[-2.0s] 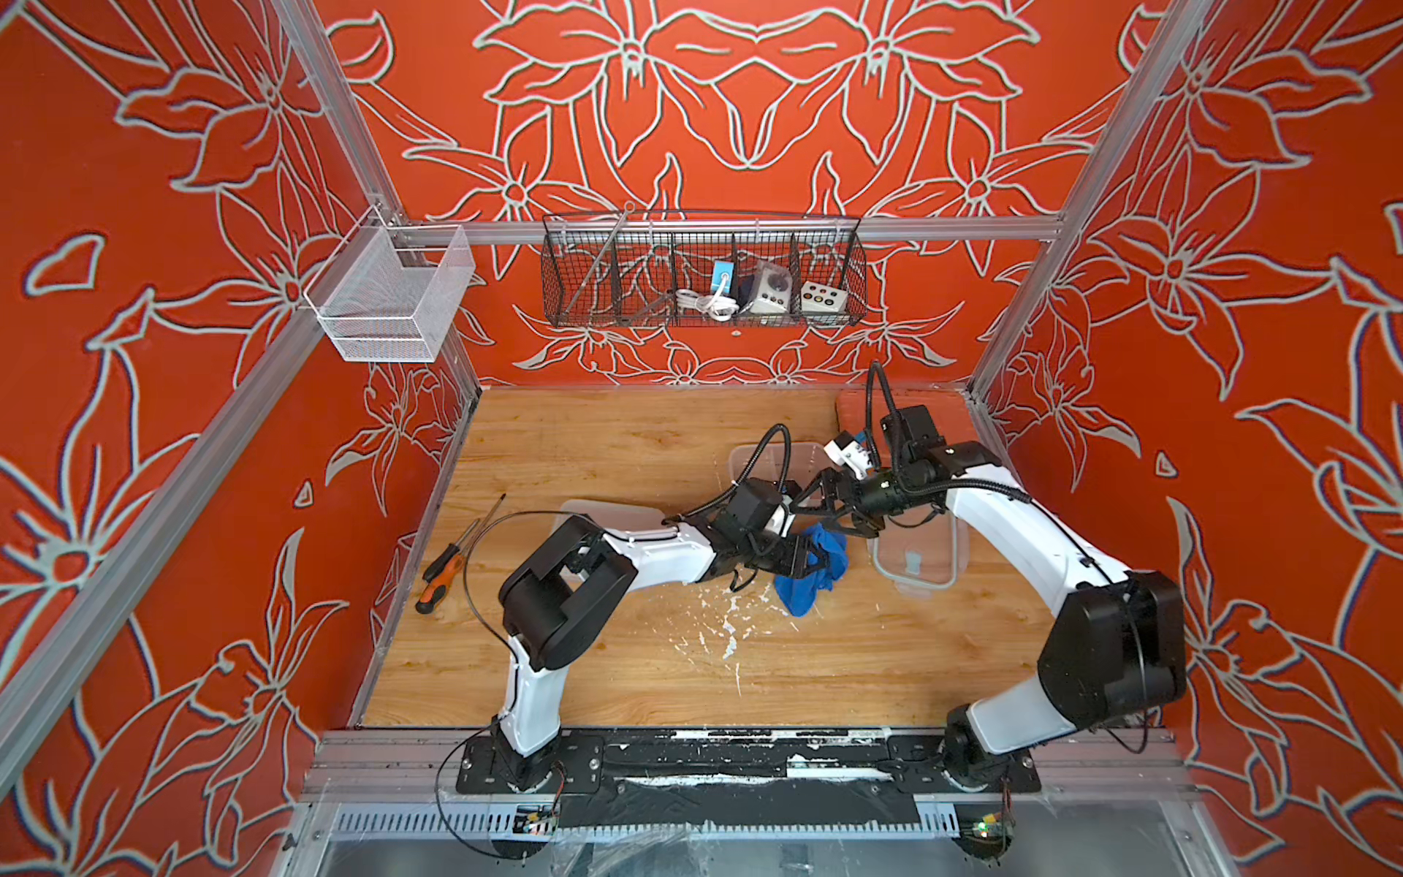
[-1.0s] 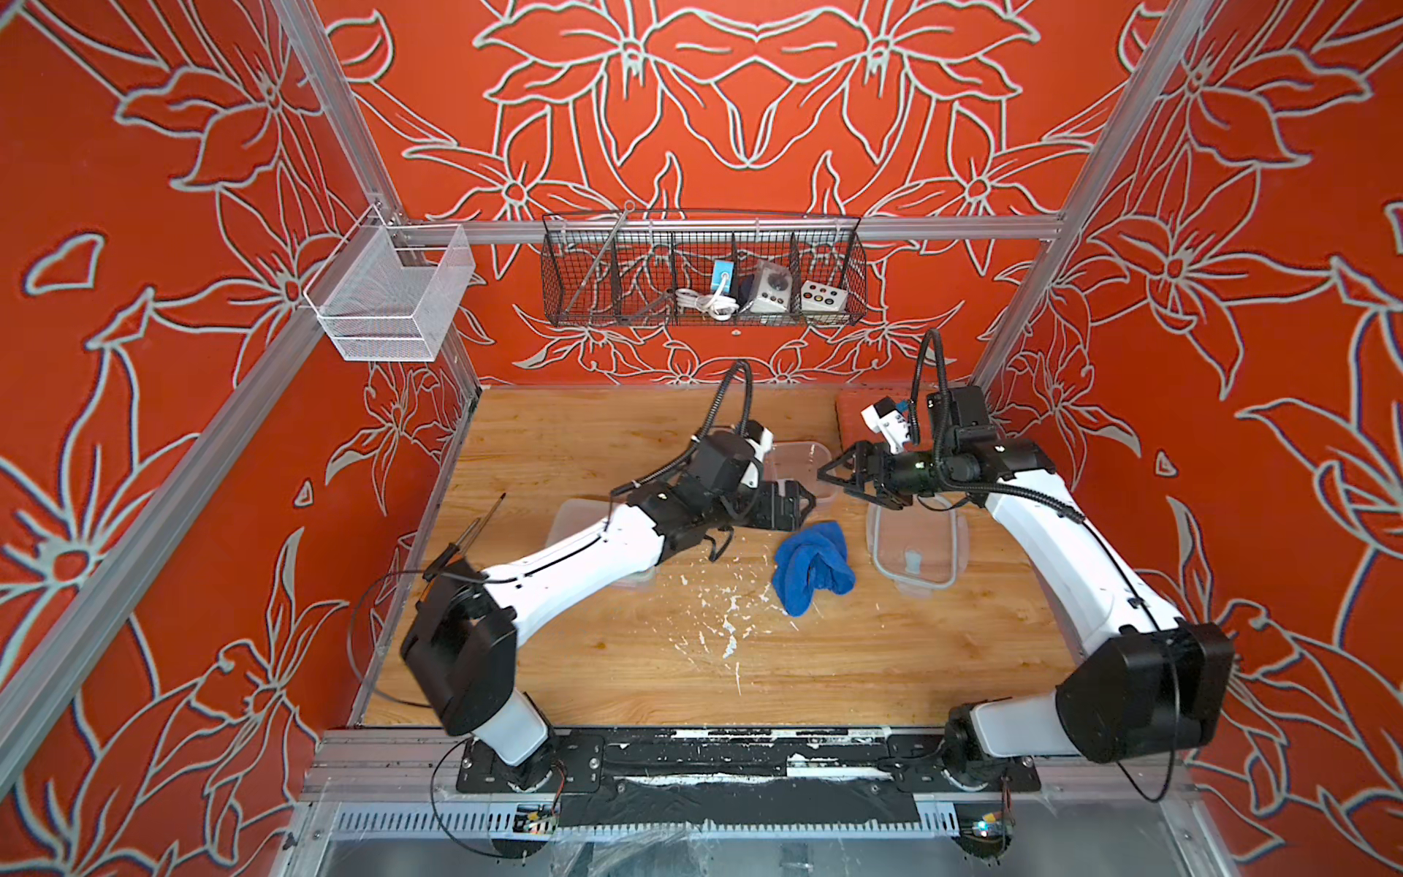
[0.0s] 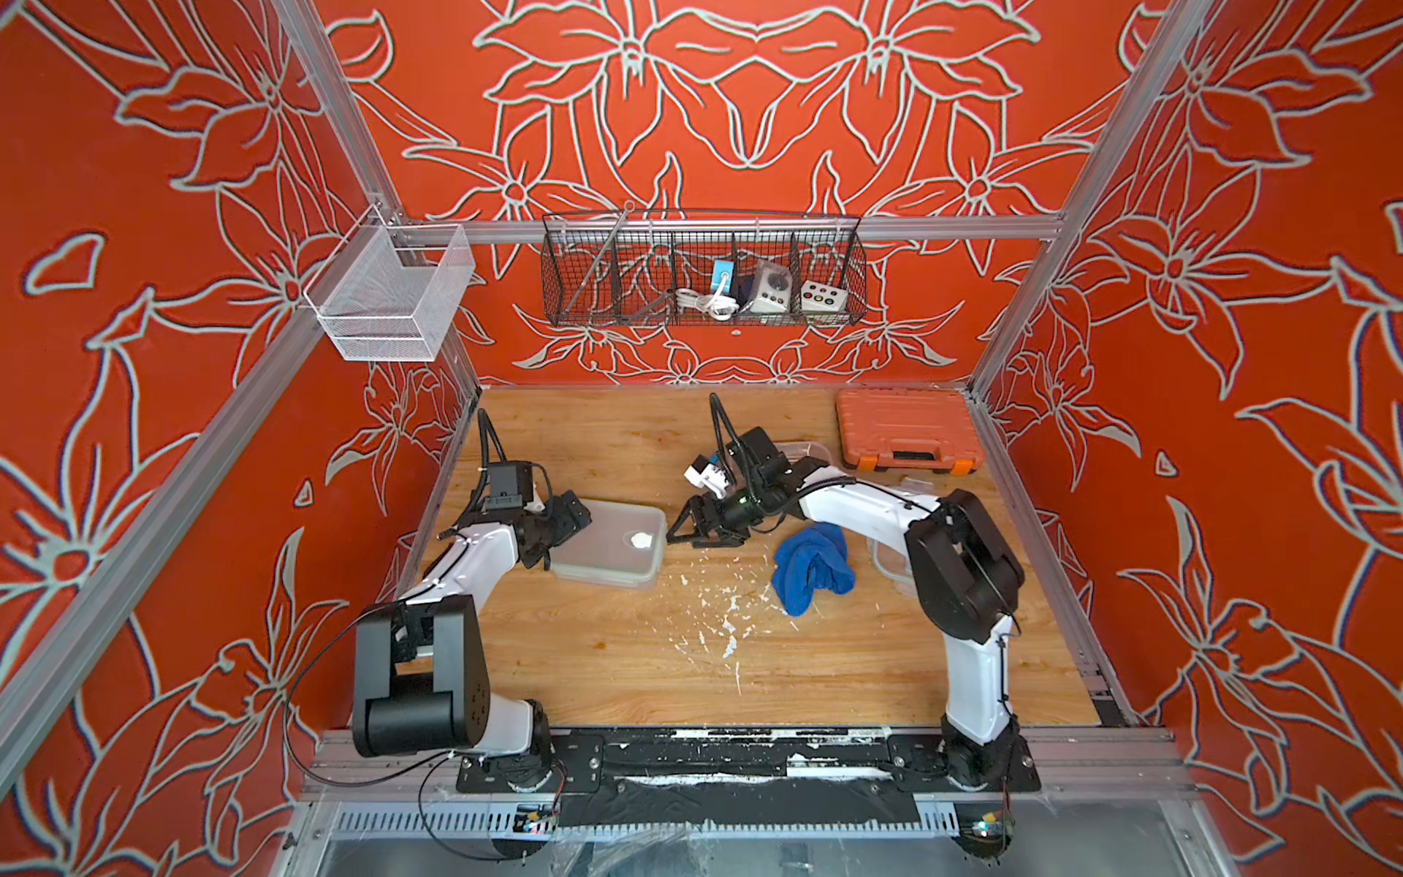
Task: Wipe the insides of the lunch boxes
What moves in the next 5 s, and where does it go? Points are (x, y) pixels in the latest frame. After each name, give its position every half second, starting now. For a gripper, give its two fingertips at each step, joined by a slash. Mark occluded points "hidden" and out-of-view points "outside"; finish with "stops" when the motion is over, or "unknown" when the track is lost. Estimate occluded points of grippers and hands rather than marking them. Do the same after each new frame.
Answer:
robot's left gripper: (550, 539)/(587, 513) (565, 552)/(597, 527) (583, 564)/(614, 539) (560, 520)/(599, 496) (617, 513)/(653, 504) (632, 524)/(665, 519) (639, 519)/(673, 514) stops
robot's right gripper: (670, 538)/(693, 544) (658, 545)/(681, 551) (656, 525)/(679, 532) (680, 524)/(706, 534) (693, 513)/(717, 531) (697, 499)/(707, 526) (694, 502)/(696, 531) (692, 504)/(690, 532) (702, 528)/(706, 559) (701, 525)/(707, 555) (718, 486)/(732, 511)

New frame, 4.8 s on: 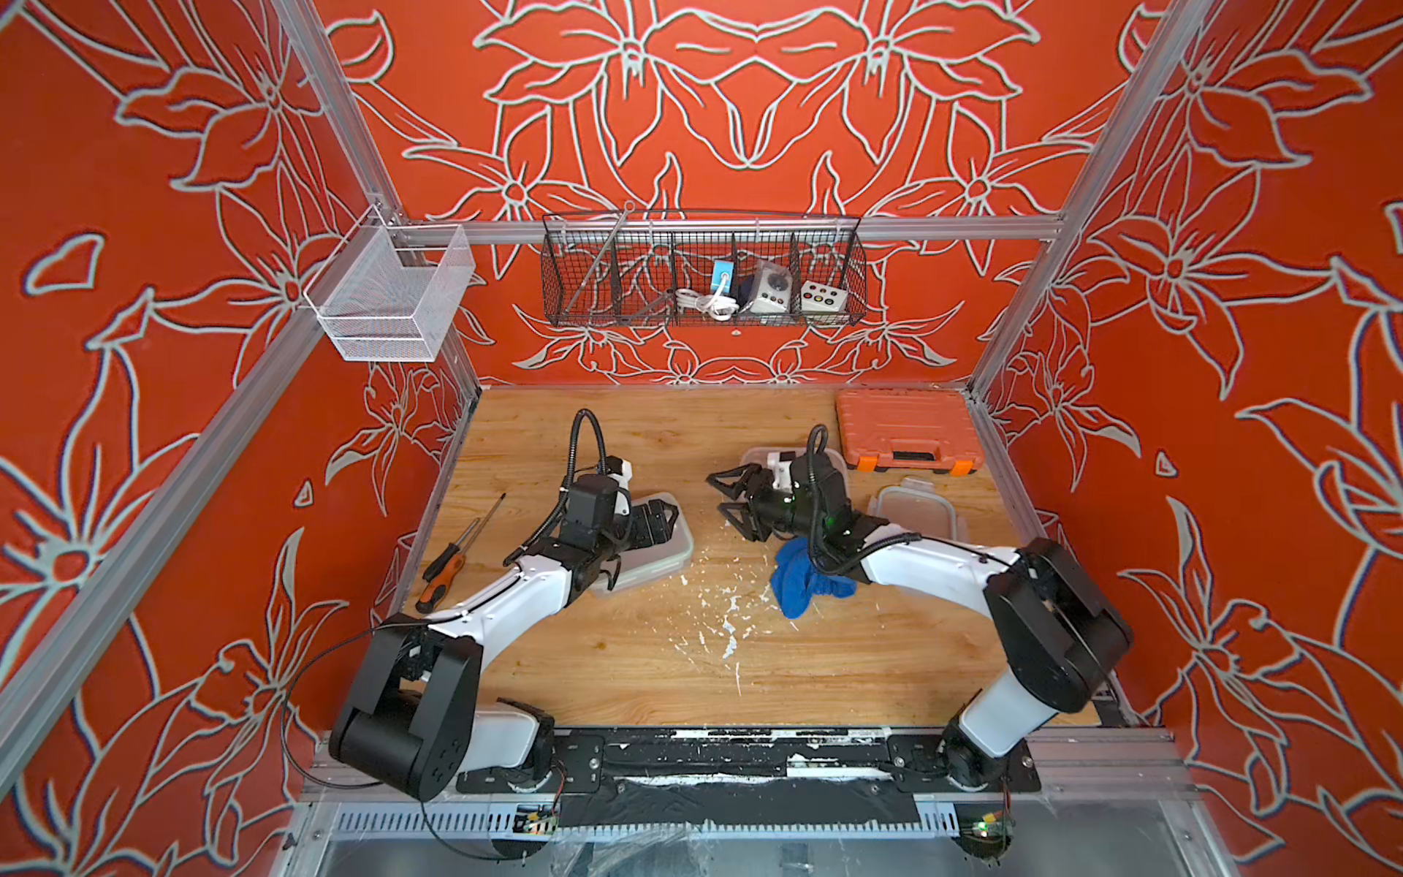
robot's right gripper: (708, 480)/(717, 507) (731, 498)/(746, 523) (716, 524)/(723, 554) (690, 513)/(692, 543) (688, 517)/(687, 545) (686, 521)/(684, 542) (686, 527)/(686, 539) (683, 512)/(683, 529) (702, 531)/(702, 551) (690, 527)/(688, 547) (686, 522)/(683, 541)

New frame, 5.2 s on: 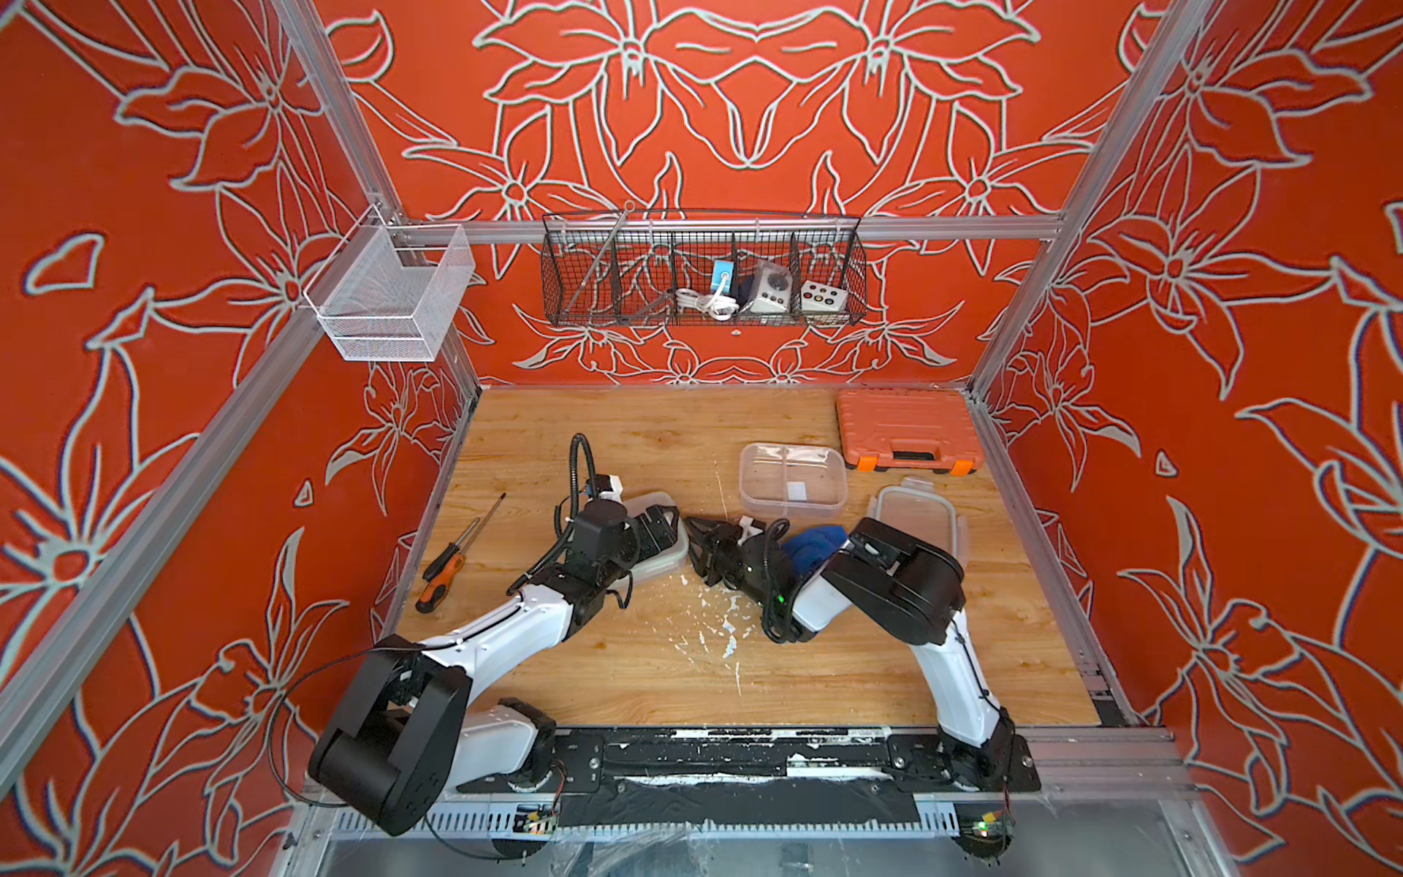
robot's left gripper: (643, 530)/(677, 516) (646, 528)/(680, 514) (647, 528)/(681, 515) (647, 528)/(681, 514) (648, 528)/(682, 514) (648, 528)/(682, 514) (648, 528)/(682, 514) (648, 529)/(682, 515) (618, 532)/(658, 511) (557, 527)/(597, 500) (563, 534)/(597, 512)

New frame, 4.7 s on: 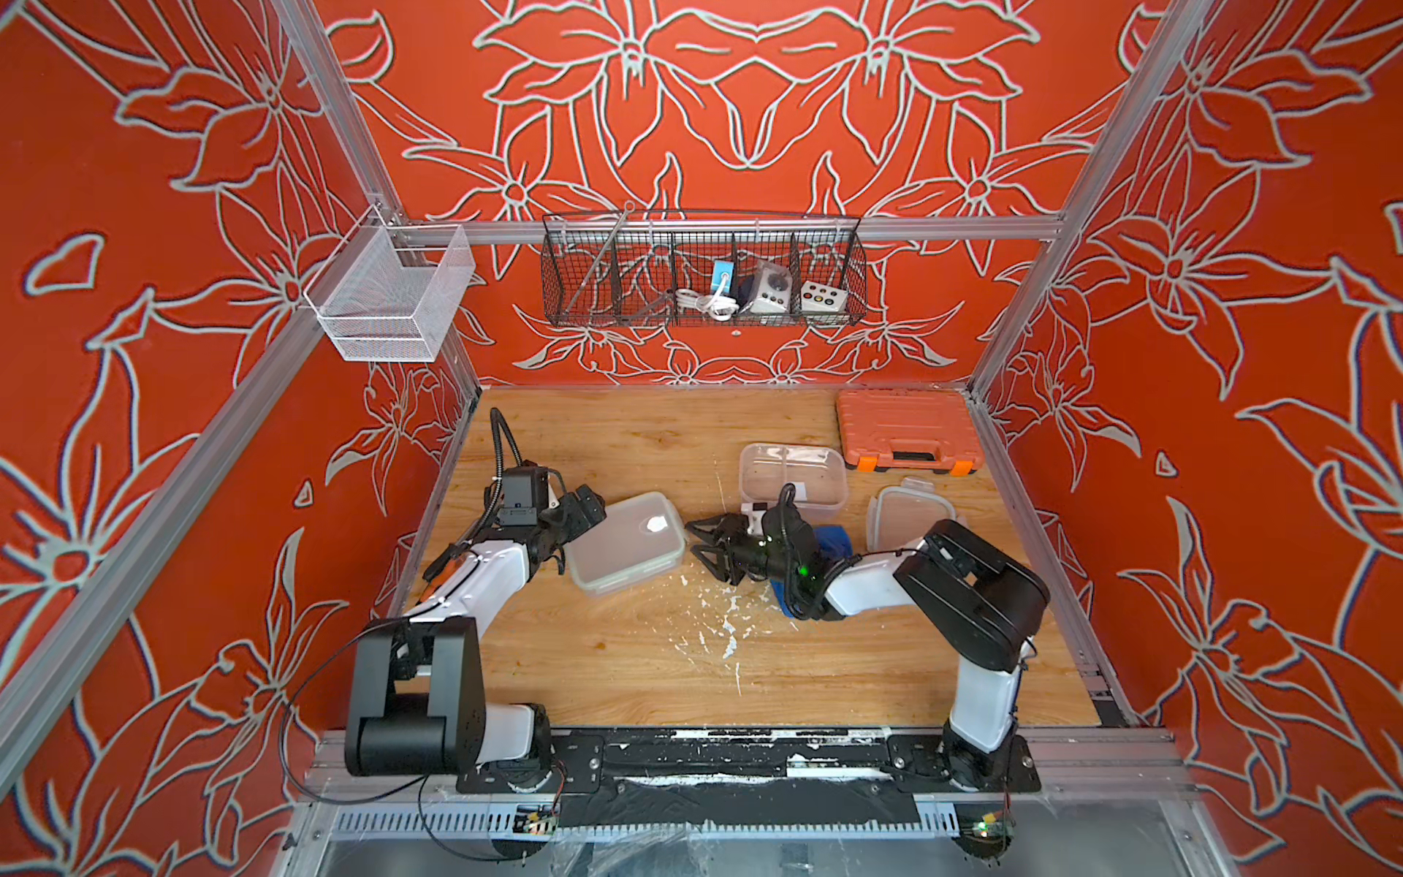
robot's left gripper: (566, 524)/(603, 500) (563, 548)/(596, 525) (623, 582)/(654, 563) (641, 570)/(673, 552) (590, 497)/(630, 479) (615, 469)/(650, 460) (622, 454)/(657, 449) (639, 437)/(674, 437) (656, 446)/(685, 451) (661, 451)/(686, 456) (655, 469)/(676, 473)
robot's right gripper: (686, 527)/(691, 549) (671, 493)/(676, 514) (653, 455)/(659, 475) (646, 456)/(654, 476) (714, 462)/(719, 484) (721, 506)/(723, 525) (706, 510)/(708, 529) (706, 483)/(710, 503) (709, 505)/(717, 525) (679, 542)/(689, 563) (673, 548)/(682, 571)

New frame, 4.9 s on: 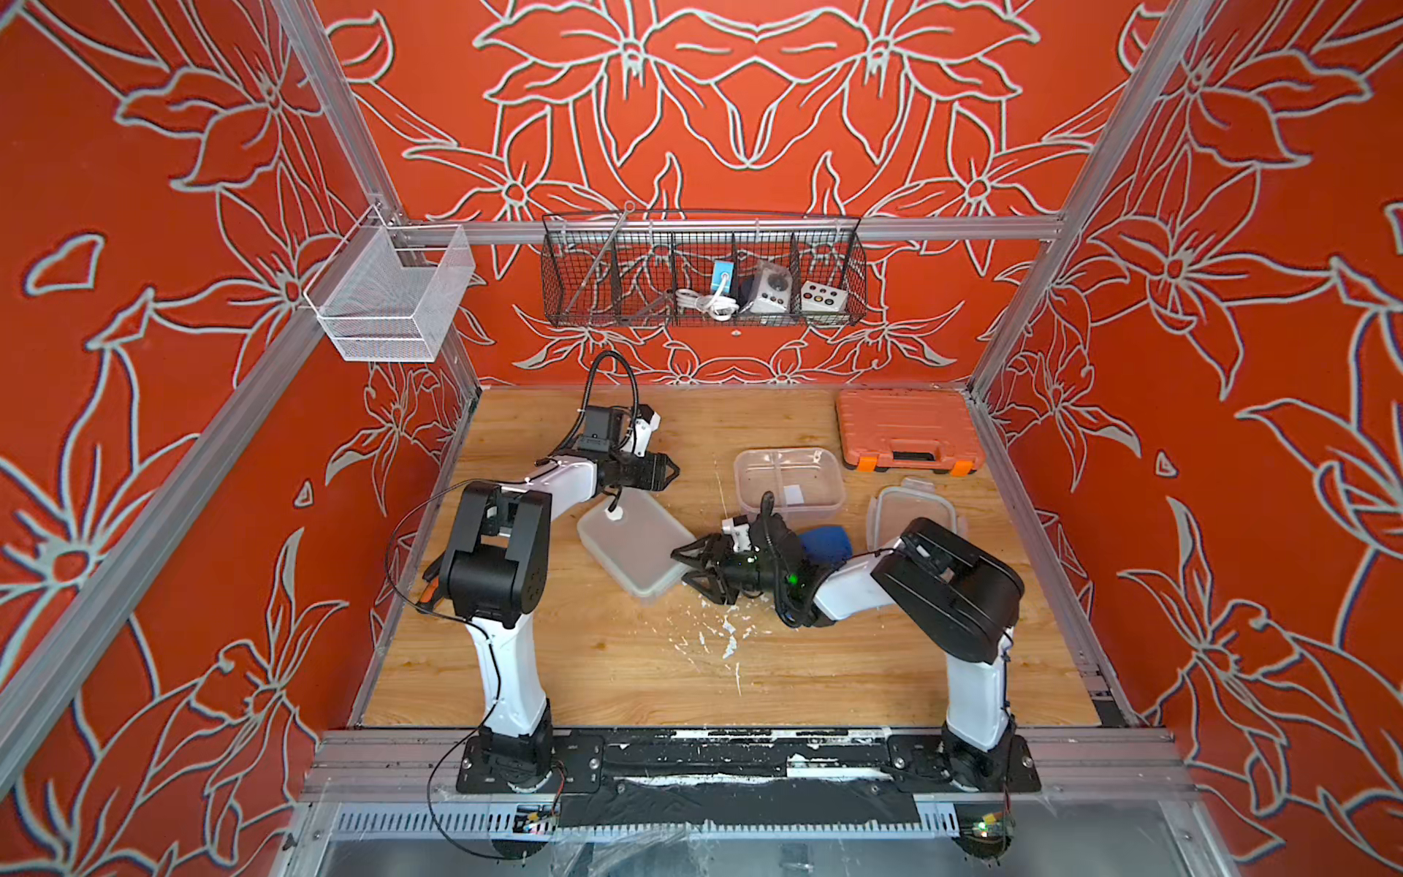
closed translucent lunch box: (638, 542) (617, 550) (606, 555) (607, 555) (607, 555) (607, 555) (610, 555) stops
robot's left gripper: (658, 466)/(679, 470) (645, 488)/(668, 490) (614, 456)/(643, 455) (577, 493)/(613, 486) (559, 526)/(601, 515) (553, 534)/(595, 520) (548, 538)/(589, 523) (561, 546)/(598, 529) (577, 539)/(616, 526) (599, 518)/(638, 513) (618, 524)/(654, 520)
robot's right gripper: (674, 552)/(683, 574) (679, 502)/(685, 524) (697, 522)/(703, 545) (689, 548)/(695, 570) (678, 583)/(684, 603) (675, 581)/(682, 600) (675, 582)/(682, 600) (681, 587)/(689, 605) (691, 577)/(698, 594) (675, 572)/(681, 590) (668, 567)/(674, 585)

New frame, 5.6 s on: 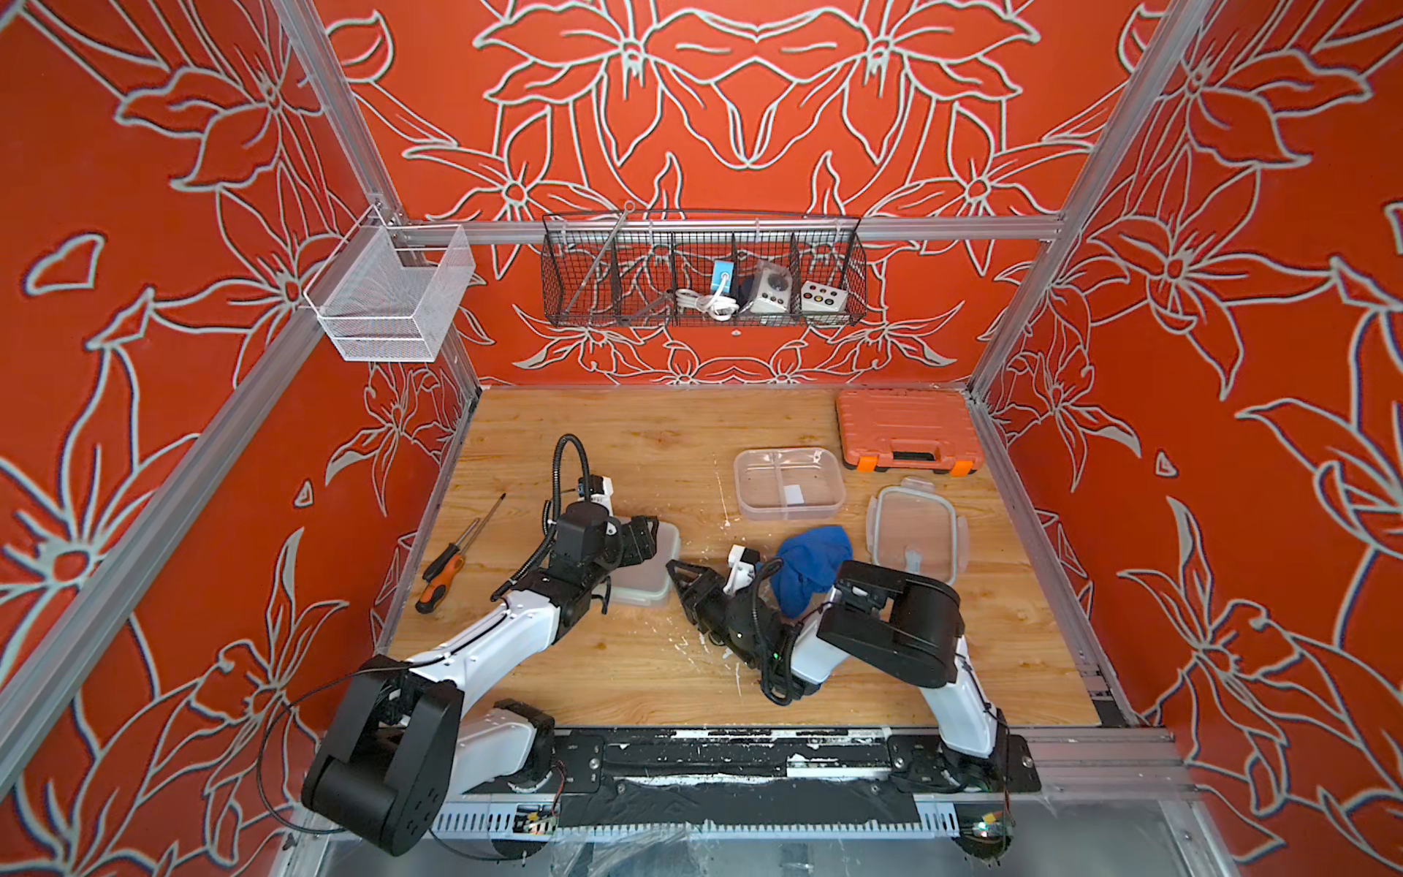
closed translucent lunch box: (618, 559) (619, 560) (623, 561) (624, 561) (623, 561) (623, 561) (623, 559) (624, 558) (625, 555) (631, 539) (636, 526)
robot's left gripper: (623, 527)/(657, 522) (625, 527)/(660, 522) (627, 527)/(662, 522) (630, 527)/(665, 522) (629, 526)/(666, 521) (604, 538)/(652, 527) (577, 578)/(623, 554) (585, 601)/(627, 572) (590, 592)/(631, 563) (599, 570)/(640, 545) (618, 538)/(660, 521)
robot's right gripper: (669, 565)/(673, 576) (671, 568)/(675, 576) (677, 569)/(681, 577) (680, 568)/(685, 575) (685, 570)/(685, 570) (698, 571)/(705, 580) (692, 529)/(707, 535) (670, 528)/(687, 531) (662, 530)/(677, 532) (675, 539)/(687, 541) (674, 565)/(685, 566)

